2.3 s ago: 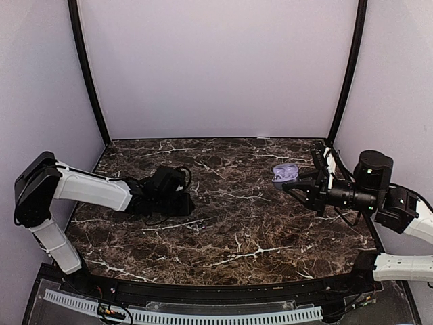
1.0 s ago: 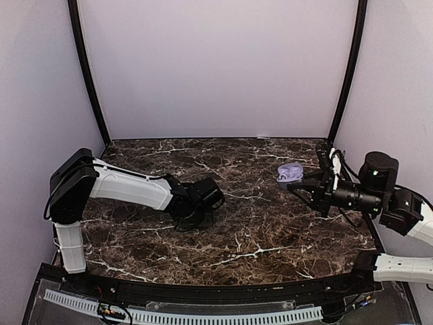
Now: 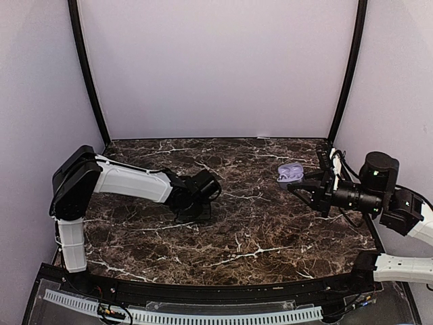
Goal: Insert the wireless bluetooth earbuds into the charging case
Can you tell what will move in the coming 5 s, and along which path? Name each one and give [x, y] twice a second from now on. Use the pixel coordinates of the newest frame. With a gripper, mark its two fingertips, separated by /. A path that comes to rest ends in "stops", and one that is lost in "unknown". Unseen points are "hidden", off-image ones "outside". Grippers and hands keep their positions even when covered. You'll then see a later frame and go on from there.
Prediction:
purple charging case: [290, 174] [288, 176] [285, 177] [276, 179] [270, 177] [267, 176] [265, 176] [262, 173] [256, 175] stops
small wireless earbud: hidden hidden hidden hidden hidden hidden [258, 177] [260, 175] [267, 178] stops
robot's left gripper: [198, 217]/[202, 216] [203, 214]/[203, 214] [196, 190]/[196, 190] [209, 142]/[210, 142] [260, 164]/[260, 164] [265, 167]/[266, 167] [256, 167]/[256, 167] [257, 167]/[257, 167] [263, 172]/[263, 172] stops
robot's right gripper: [289, 186]/[293, 180] [290, 186]/[293, 180] [287, 187]/[290, 181] [274, 191]/[276, 186] [270, 193]/[271, 187] [271, 192]/[270, 185] [267, 190]/[267, 181] [262, 189]/[262, 179] [257, 191]/[258, 180] stops

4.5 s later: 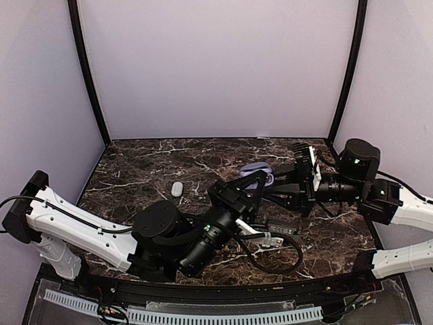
purple charging case: [256, 175] [254, 177] [254, 176] [255, 175] [257, 173] [260, 167] [263, 169] [257, 180] [251, 182] [250, 185] [251, 186]
robot's left gripper: [265, 172]/[265, 172] [264, 172]/[264, 172] [265, 175]/[265, 175] [267, 175]/[266, 179] [266, 172]/[266, 179] [264, 172]/[264, 182] [238, 119]/[246, 135] [218, 123]/[227, 137] [237, 154]/[242, 168] [242, 164]/[247, 180] [229, 148]/[232, 168]
robot's right gripper: [258, 192]/[258, 182] [256, 194]/[256, 183] [256, 193]/[256, 183] [258, 192]/[258, 181] [257, 191]/[258, 180] [260, 183]/[261, 173] [264, 183]/[264, 174] [261, 196]/[258, 186] [254, 195]/[251, 186] stops

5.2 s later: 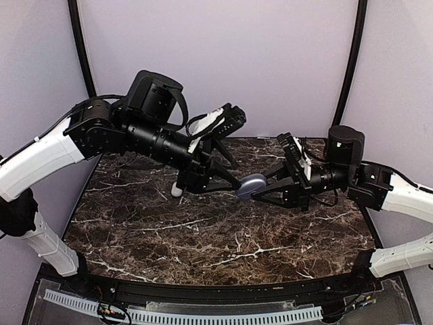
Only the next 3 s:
purple charging case: [251, 186] [252, 182] [252, 181] [228, 182] [197, 181] [201, 190] [196, 191]
robot's left gripper: [237, 167]/[239, 186] [245, 185]/[246, 196] [245, 185]/[246, 194] [220, 183]/[223, 188] [193, 188]/[198, 189] [198, 194]/[203, 193] [189, 174]/[209, 173]
robot's right gripper: [253, 195]/[251, 186] [253, 193]/[251, 184] [252, 191]/[251, 182] [270, 176]/[273, 149] [273, 177]/[277, 153] [271, 180]/[276, 156] [270, 177]/[277, 157]

